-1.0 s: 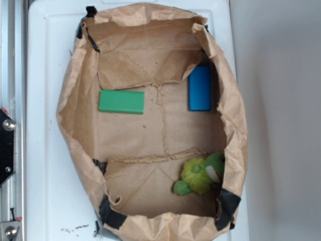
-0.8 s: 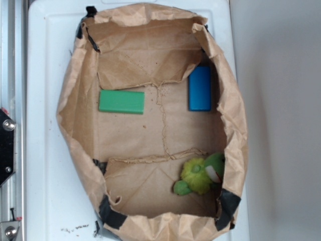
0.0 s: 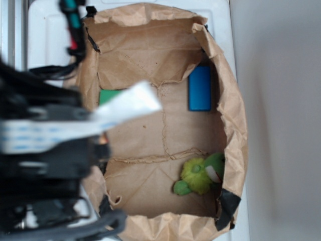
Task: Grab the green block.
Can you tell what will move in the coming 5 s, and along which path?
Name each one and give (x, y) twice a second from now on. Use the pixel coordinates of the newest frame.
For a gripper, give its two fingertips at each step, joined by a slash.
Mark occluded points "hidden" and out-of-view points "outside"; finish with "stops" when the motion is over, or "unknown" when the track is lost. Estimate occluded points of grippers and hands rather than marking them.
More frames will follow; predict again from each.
robot gripper: (53, 193)/(58, 115) (111, 168)/(117, 95) (143, 143)/(158, 73) (119, 143)/(133, 75) (104, 141)/(116, 75) (104, 141)/(116, 74) (104, 141)/(116, 74) (107, 126)/(118, 65) (115, 120)/(122, 64) (120, 123)/(126, 70) (122, 125)/(129, 74)

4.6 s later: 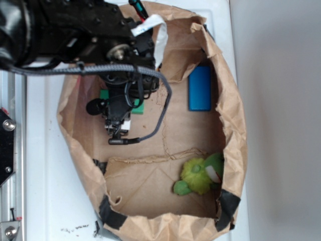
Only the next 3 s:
green block: (121, 102) (121, 102) (121, 102) (121, 102) (121, 100) (113, 101) (103, 106)
robot gripper: (120, 124)/(126, 71) (123, 125)/(129, 74) (125, 127)/(131, 78) (126, 126)/(132, 81) (127, 115)/(129, 87) (119, 112)/(121, 89) (113, 119)/(114, 94)

